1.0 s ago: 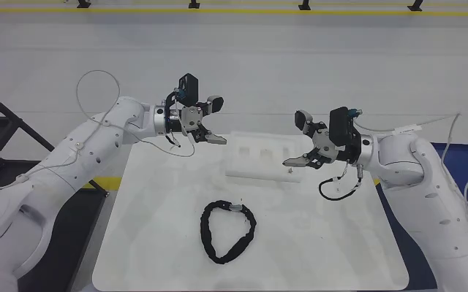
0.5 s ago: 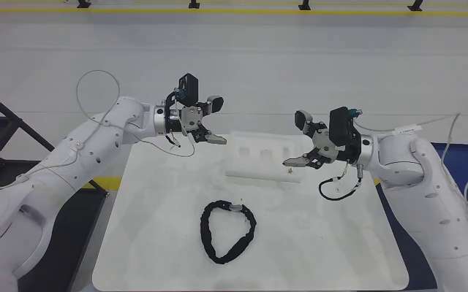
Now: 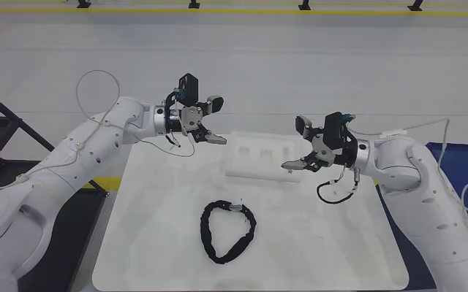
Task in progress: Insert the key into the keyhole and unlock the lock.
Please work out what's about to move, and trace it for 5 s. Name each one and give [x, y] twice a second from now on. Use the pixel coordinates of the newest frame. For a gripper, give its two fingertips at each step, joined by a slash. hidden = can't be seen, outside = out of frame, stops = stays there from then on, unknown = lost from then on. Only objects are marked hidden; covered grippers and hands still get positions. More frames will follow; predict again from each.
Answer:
small silver key: [290, 171] [290, 171] [290, 171] hidden [290, 171] [290, 171] [290, 171] [290, 171] hidden [287, 169] [267, 164]
right gripper: [281, 166]/[297, 120] [281, 163]/[305, 135] [278, 164]/[307, 151] [274, 165]/[303, 155] [275, 162]/[304, 156] [278, 163]/[302, 159] [281, 166]/[298, 163] [285, 168]/[294, 166] [289, 169]/[292, 168] [287, 167]/[290, 167] [268, 161]/[271, 164]

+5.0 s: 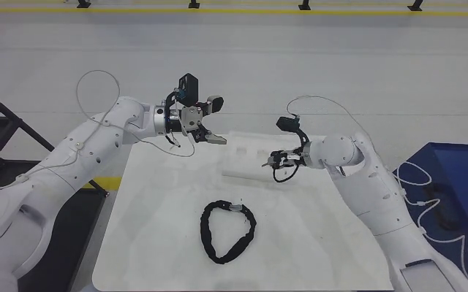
small silver key: [267, 164] [274, 154] [280, 144] [283, 140] [283, 140] [283, 140] [283, 140] [283, 140] [283, 140] [282, 142] [277, 151]
black chain lock: [228, 231] [228, 231] [228, 231] [228, 231] [228, 231] [228, 231] [228, 231] [228, 231] [228, 231] [228, 228] [232, 211]
left gripper: [226, 142]/[222, 100] [226, 142]/[222, 100] [226, 142]/[222, 100] [226, 150]/[222, 109] [225, 170]/[223, 130] [224, 206]/[226, 168] [225, 221]/[232, 186] [228, 217]/[234, 192] [231, 213]/[235, 198] [234, 207]/[237, 200] [238, 194]/[239, 186]
right gripper: [268, 161]/[271, 164] [276, 152]/[278, 155] [285, 142]/[286, 147] [288, 138]/[289, 144] [288, 138]/[289, 144] [288, 138]/[289, 144] [288, 138]/[289, 144] [288, 138]/[289, 144] [288, 138]/[289, 144] [287, 140]/[288, 145] [281, 149]/[282, 154]

